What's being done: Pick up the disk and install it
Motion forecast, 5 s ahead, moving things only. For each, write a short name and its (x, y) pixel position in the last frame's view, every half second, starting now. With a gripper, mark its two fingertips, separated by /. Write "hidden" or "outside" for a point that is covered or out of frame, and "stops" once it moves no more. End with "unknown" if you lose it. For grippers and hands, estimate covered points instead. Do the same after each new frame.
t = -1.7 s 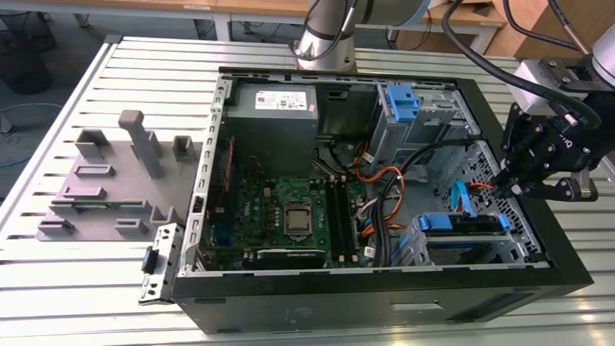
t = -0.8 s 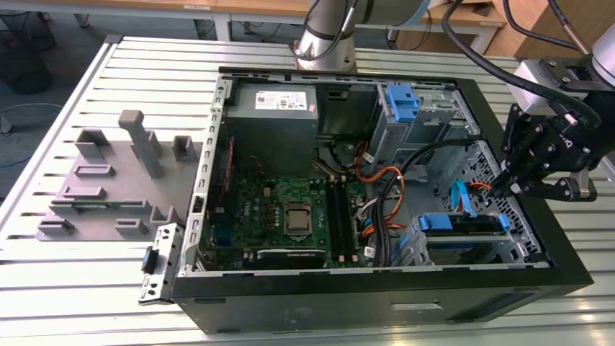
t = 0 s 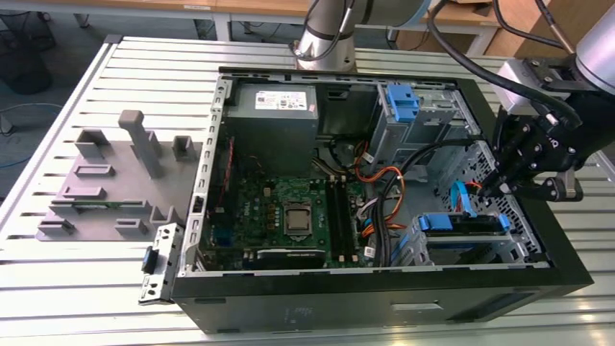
black SATA power connector with orange wires: (484, 189) (484, 194) (483, 199) (483, 201) (482, 204) (481, 207) stops
black robot gripper: (483, 185)/(488, 194) (483, 189)/(488, 198) (483, 193)/(488, 202) (482, 195)/(487, 205) (481, 198)/(486, 207) (480, 200)/(485, 210) (480, 200)/(485, 210) (480, 200)/(485, 210) (481, 202)/(486, 211) stops

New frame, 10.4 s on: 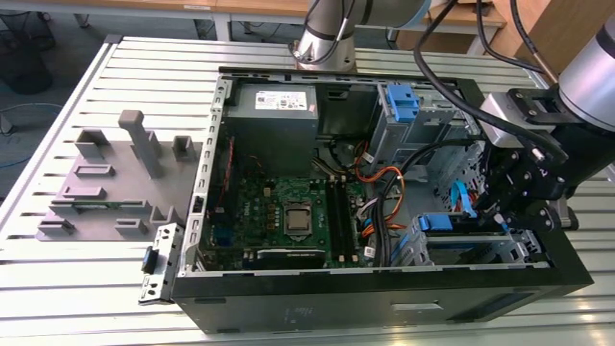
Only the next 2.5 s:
black robot gripper: (477, 205)/(485, 222) (480, 201)/(489, 219) (484, 197)/(494, 215) (489, 191)/(500, 210) stops

